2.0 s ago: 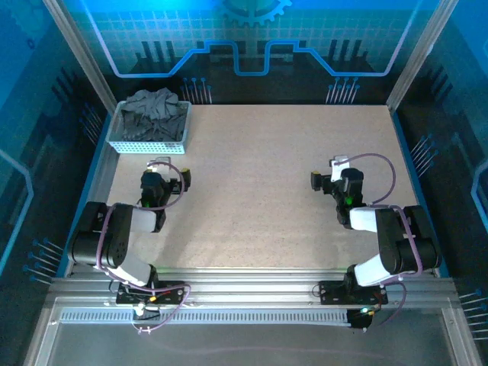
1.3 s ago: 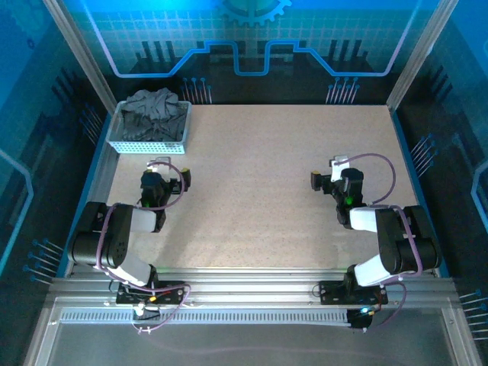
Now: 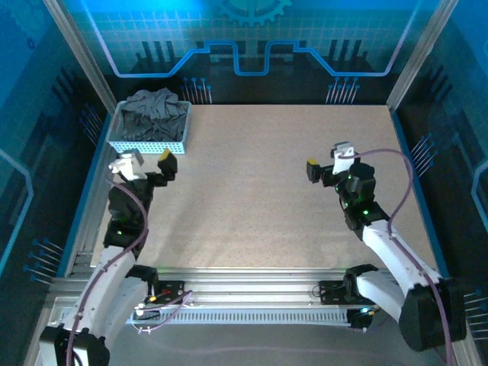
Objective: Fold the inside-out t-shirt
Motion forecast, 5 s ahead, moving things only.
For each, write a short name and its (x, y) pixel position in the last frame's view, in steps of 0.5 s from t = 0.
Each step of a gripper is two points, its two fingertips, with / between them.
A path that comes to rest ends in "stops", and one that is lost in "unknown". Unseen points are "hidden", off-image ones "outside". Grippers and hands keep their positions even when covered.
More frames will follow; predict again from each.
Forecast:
gray t-shirt: (153, 118) (153, 118) (153, 118) (153, 118) (155, 117) (163, 75) (207, 121) (250, 166) (254, 181) (248, 188) (249, 180)
robot's left gripper: (138, 153)/(167, 149) (139, 141)/(163, 126) (154, 116)/(174, 103) (163, 114)/(174, 107) (157, 96)/(158, 96) (153, 32)/(154, 31) (234, 67)/(235, 67) (251, 148)/(252, 148) (197, 191)/(218, 187) (209, 185)/(226, 181) (222, 186)/(224, 185)
robot's right gripper: (312, 159)/(341, 152) (334, 151)/(359, 159) (319, 158)/(344, 163) (315, 160)/(341, 164) (315, 162)/(341, 166) (317, 169)/(343, 173) (318, 170)/(344, 175) (314, 173)/(340, 177) (290, 183)/(315, 184) (280, 176)/(299, 178) (286, 178)/(287, 178)

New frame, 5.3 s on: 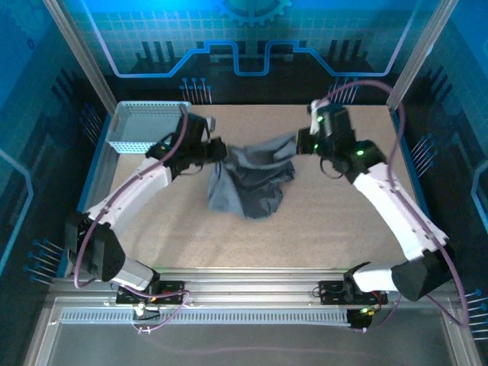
gray t-shirt: (250, 175) (261, 175) (260, 188) (257, 190) (249, 189) (234, 191) (227, 192) (227, 192) (262, 139) (260, 156) (259, 173)
robot's left gripper: (223, 151)/(224, 151) (215, 138)/(221, 138) (226, 168)/(248, 172) (244, 163)/(260, 167) (245, 163)/(245, 163) (179, 191)/(180, 191) (173, 199)/(174, 199) (173, 198)/(173, 198) (174, 128)/(175, 128) (176, 184)/(177, 184) (170, 188)/(171, 188)
robot's right gripper: (302, 135)/(303, 135) (332, 112)/(333, 112) (266, 140)/(266, 139) (254, 142)/(255, 141) (246, 153)/(260, 148) (286, 194)/(307, 193) (273, 197)/(290, 197) (279, 193)/(280, 193) (348, 109)/(349, 110) (265, 182)/(279, 178) (315, 192)/(334, 195)

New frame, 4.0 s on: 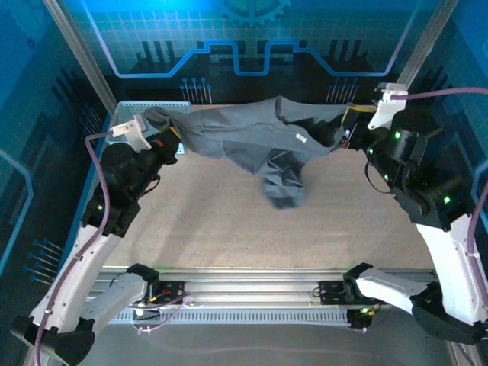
gray t-shirt: (262, 139) (260, 156) (259, 173) (258, 190) (258, 189) (257, 183) (265, 189) (271, 197) stops
robot's left gripper: (175, 128)/(175, 128) (176, 184)/(177, 184) (170, 188)/(171, 188) (170, 189)/(170, 188) (170, 187)/(171, 187) (154, 166)/(154, 166) (166, 171)/(167, 171) (160, 190)/(173, 181) (186, 181)/(201, 175) (194, 186)/(199, 185) (182, 161)/(183, 160)
robot's right gripper: (348, 110)/(348, 110) (264, 182)/(279, 178) (315, 193)/(334, 195) (329, 201)/(343, 208) (336, 204)/(337, 205) (376, 168)/(377, 168) (382, 169)/(383, 169) (365, 180)/(365, 181) (364, 181)/(364, 181) (363, 183)/(364, 184) (375, 167)/(376, 167)

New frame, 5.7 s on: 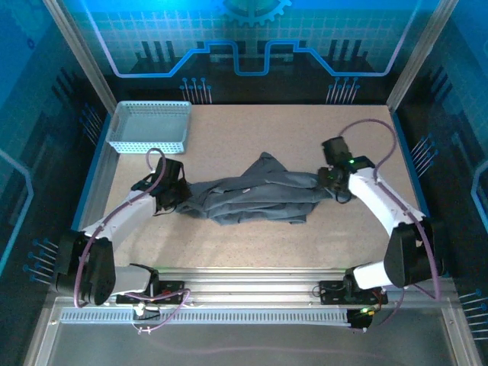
robot's left gripper: (182, 194)/(182, 193) (185, 191)/(185, 191) (186, 193)/(186, 193) (186, 193)/(186, 193) (186, 193)/(186, 193) (185, 191)/(185, 191) (180, 181)/(180, 181) (153, 141)/(153, 141) (88, 133)/(88, 133) (164, 105)/(164, 105) (158, 112)/(158, 112)
robot's right gripper: (325, 182)/(344, 184) (285, 188)/(299, 185) (286, 160)/(299, 158) (295, 171)/(308, 168) (305, 181)/(314, 181) (311, 174)/(311, 174) (322, 174)/(322, 174) (355, 138)/(356, 138) (437, 126)/(438, 126) (358, 121)/(359, 121) (373, 106)/(374, 107)

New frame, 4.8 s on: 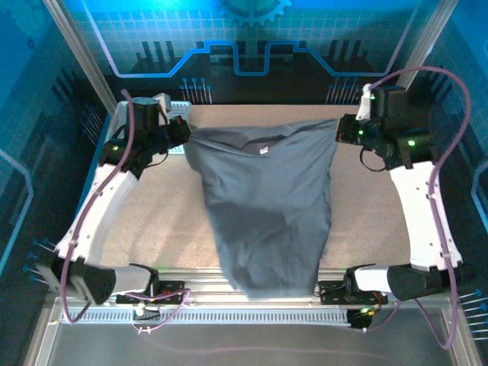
gray t-shirt: (265, 198) (265, 183) (268, 176) (260, 156) (255, 146) (258, 178) (262, 194) (266, 189) (267, 188) (268, 186) (271, 176)
robot's left gripper: (186, 127)/(186, 127) (128, 117)/(128, 117) (136, 104)/(137, 104) (155, 94)/(155, 93) (92, 121)/(93, 121) (140, 79)/(140, 79) (204, 106)/(204, 106) (196, 102)/(213, 94) (206, 150)/(224, 143) (217, 191)/(234, 185) (229, 175)/(245, 169)
robot's right gripper: (342, 126)/(343, 126) (406, 116)/(407, 116) (398, 103)/(399, 103) (370, 93)/(370, 93) (405, 115)/(406, 115) (381, 87)/(381, 87) (324, 123)/(325, 123) (317, 110)/(334, 116) (303, 156)/(323, 161) (299, 194)/(318, 201) (309, 162)/(324, 172)

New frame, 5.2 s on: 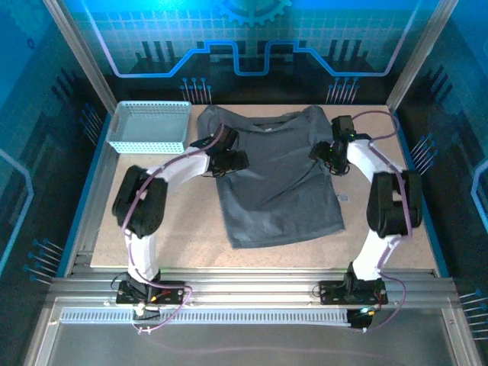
robot's left gripper: (224, 170)/(243, 164) (247, 212)/(265, 222) (261, 233)/(273, 246) (268, 237)/(272, 242) (273, 224)/(273, 224) (272, 195)/(272, 195) (279, 179)/(279, 179) (277, 173)/(278, 174) (273, 171)/(273, 171) (271, 171)/(271, 171) (276, 165)/(276, 165)
robot's right gripper: (314, 158)/(331, 168) (313, 197)/(334, 205) (312, 207)/(331, 216) (312, 207)/(332, 215) (309, 205)/(330, 213) (281, 217)/(299, 214) (262, 218)/(280, 209) (262, 209)/(279, 201) (263, 207)/(277, 198) (268, 207)/(278, 200) (262, 208)/(273, 201)

